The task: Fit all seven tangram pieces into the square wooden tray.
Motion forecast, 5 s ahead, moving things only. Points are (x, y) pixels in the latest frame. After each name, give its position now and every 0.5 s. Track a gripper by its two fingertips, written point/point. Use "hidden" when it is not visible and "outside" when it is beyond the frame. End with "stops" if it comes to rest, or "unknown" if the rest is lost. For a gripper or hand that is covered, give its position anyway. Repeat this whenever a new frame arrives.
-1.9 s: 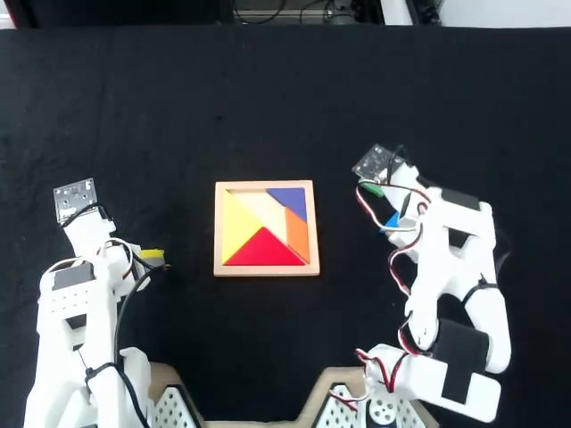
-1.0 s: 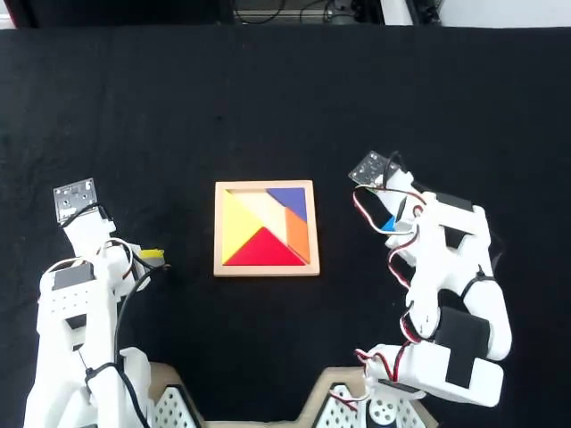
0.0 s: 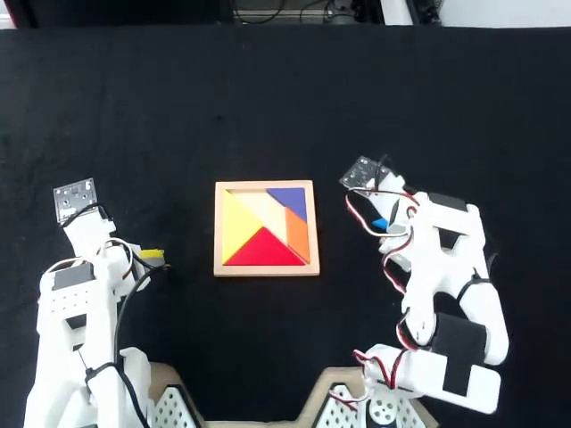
square wooden tray: (266, 227) (266, 227) (266, 227) (266, 227) (266, 227) (266, 227) (275, 225) (280, 223) stops
large yellow triangle: (237, 226) (237, 226) (237, 226) (237, 226) (237, 226) (237, 226) (247, 221) (252, 218) stops
large red triangle: (264, 251) (264, 251) (264, 251) (264, 251) (264, 251) (264, 251) (271, 248) (276, 246) stops
orange parallelogram: (298, 235) (298, 235) (298, 235) (298, 235) (298, 235) (298, 235) (306, 236) (310, 236) stops
small tan triangle: hidden hidden hidden hidden (280, 222) (282, 225) (286, 223) (291, 223) stops
right gripper: (408, 255)/(421, 265) (418, 235)/(432, 245) (368, 230)/(383, 236) (318, 225)/(334, 226) (279, 221)/(295, 219) (280, 224)/(296, 222) (281, 222)/(298, 219) (281, 220)/(302, 217) stops

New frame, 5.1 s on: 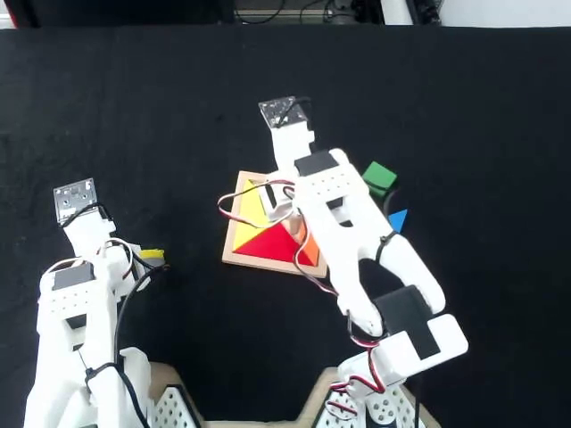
right gripper: (285, 219)/(305, 215) (285, 222)/(305, 218) (285, 224)/(302, 220) (280, 224)/(295, 219) (278, 214)/(292, 209) (280, 215)/(294, 209) (284, 216)/(296, 210) (281, 223)/(294, 216) (294, 216)/(306, 212) (309, 210)/(322, 208) (299, 210)/(312, 209)

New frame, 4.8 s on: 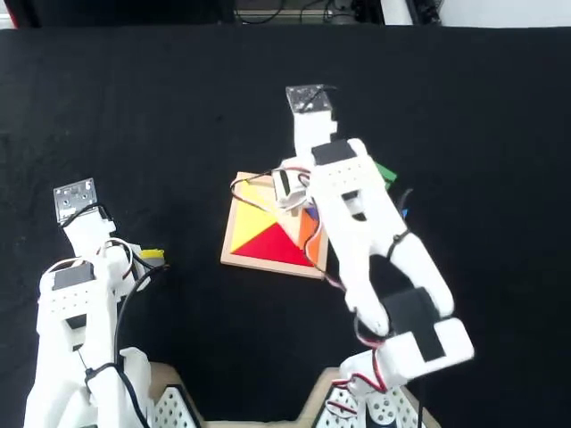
right gripper: (303, 206)/(316, 204) (293, 217)/(305, 216) (294, 226)/(306, 226) (297, 227)/(310, 227) (300, 232)/(313, 232) (302, 234)/(315, 234) (301, 234)/(313, 234) (292, 238)/(305, 236) (282, 236)/(294, 231) (280, 228)/(292, 223) (288, 224)/(300, 219)

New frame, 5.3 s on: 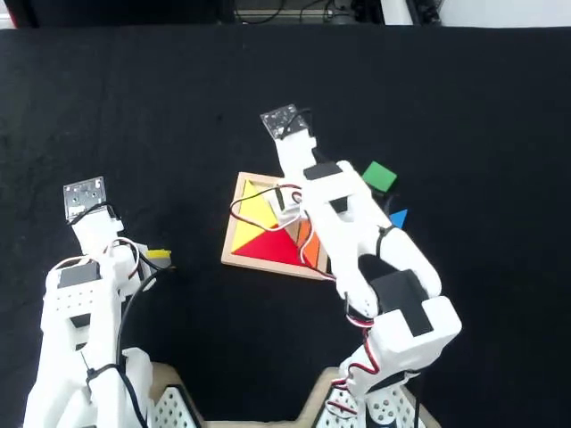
square wooden tray: (279, 225) (279, 225) (279, 228) (279, 231) (279, 234) (276, 235) (274, 236) (274, 236) (272, 238) (264, 246) (264, 246)
large yellow triangle: (252, 218) (252, 218) (252, 221) (252, 224) (251, 226) (248, 229) (246, 230) (246, 230) (244, 233) (236, 243) (236, 243)
large red triangle: (274, 248) (274, 248) (273, 251) (273, 254) (272, 257) (270, 259) (269, 260) (269, 260) (267, 262) (262, 271) (262, 271)
orange parallelogram: (310, 238) (310, 238) (309, 242) (309, 246) (308, 250) (306, 250) (305, 251) (305, 251) (303, 252) (296, 257) (296, 257)
small tan triangle: (293, 226) (293, 226) (292, 229) (292, 232) (291, 235) (289, 236) (287, 237) (287, 237) (285, 239) (278, 245) (278, 245)
right gripper: (294, 222)/(306, 218) (294, 218)/(305, 214) (290, 222)/(302, 218) (287, 226)/(299, 221) (284, 229)/(296, 224) (284, 230)/(296, 225) (285, 231)/(297, 225) (284, 231)/(295, 225) (274, 235)/(285, 229) (279, 237)/(289, 229) (338, 201)/(351, 198)

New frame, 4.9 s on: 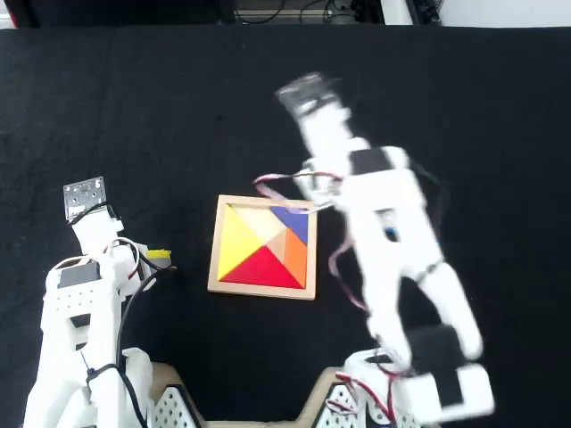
green square: hidden hidden (377, 178) (378, 177) (380, 175) (378, 168) (347, 165) (298, 198) (272, 218) (271, 223) (271, 225)
right gripper: (335, 203)/(347, 198) (349, 193)/(368, 196) (362, 183)/(389, 194) (366, 176)/(393, 190) (367, 171)/(393, 185) (365, 163)/(390, 173) (333, 170)/(359, 159) (283, 206)/(310, 189) (257, 228)/(284, 210) (256, 233)/(284, 215) (255, 235)/(286, 216)

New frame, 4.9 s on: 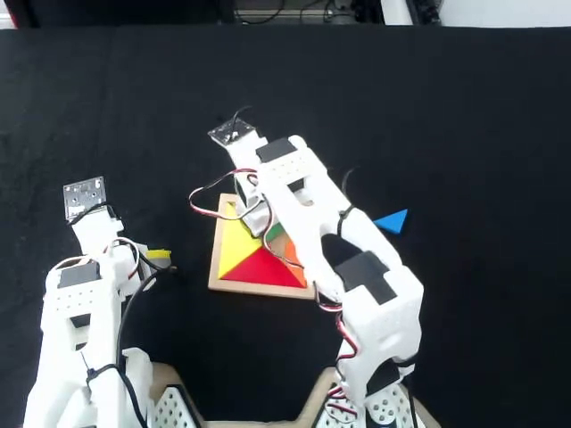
right gripper: (255, 235)/(285, 216) (255, 235)/(286, 215) (254, 234)/(284, 215) (254, 228)/(280, 211) (254, 222)/(277, 208) (252, 218)/(272, 205) (250, 215)/(267, 204) (252, 220)/(267, 210) (251, 219)/(264, 210) (247, 214)/(259, 204) (238, 213)/(249, 202)

